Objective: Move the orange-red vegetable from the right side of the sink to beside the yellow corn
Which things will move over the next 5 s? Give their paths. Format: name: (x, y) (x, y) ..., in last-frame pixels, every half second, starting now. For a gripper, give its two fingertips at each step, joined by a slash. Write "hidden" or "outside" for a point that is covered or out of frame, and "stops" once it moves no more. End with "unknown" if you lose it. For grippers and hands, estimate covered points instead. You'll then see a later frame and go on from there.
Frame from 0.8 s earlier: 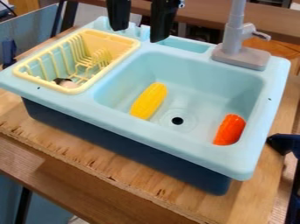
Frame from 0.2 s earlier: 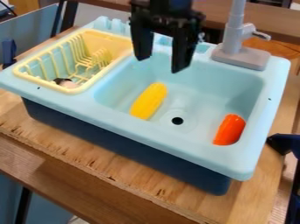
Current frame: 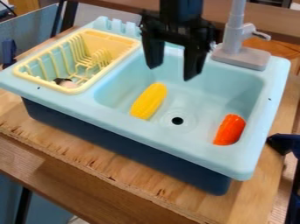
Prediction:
orange toy carrot: (229, 131) (229, 131) (229, 131) (229, 131) (231, 127) (232, 123) (232, 123) (221, 116) (224, 112) (194, 97) (179, 93)
black robot gripper: (156, 66)/(189, 79) (173, 93)/(208, 105) (188, 117)/(223, 128) (185, 124)/(219, 133) (193, 124)/(226, 133) (204, 125)/(236, 133) (205, 127)/(236, 135) (203, 126)/(222, 132) (205, 122)/(222, 129) (175, 106)/(192, 113) (161, 102)/(177, 109)

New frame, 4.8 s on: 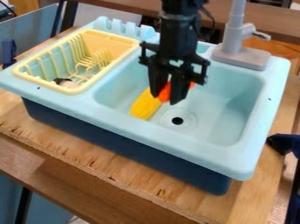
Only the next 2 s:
orange toy carrot: (176, 87) (184, 102) (188, 112) (183, 113) (177, 112)
black robot gripper: (157, 96)/(173, 103) (167, 112)/(183, 118) (172, 121)/(187, 127) (167, 121)/(186, 129) (159, 119)/(189, 130)

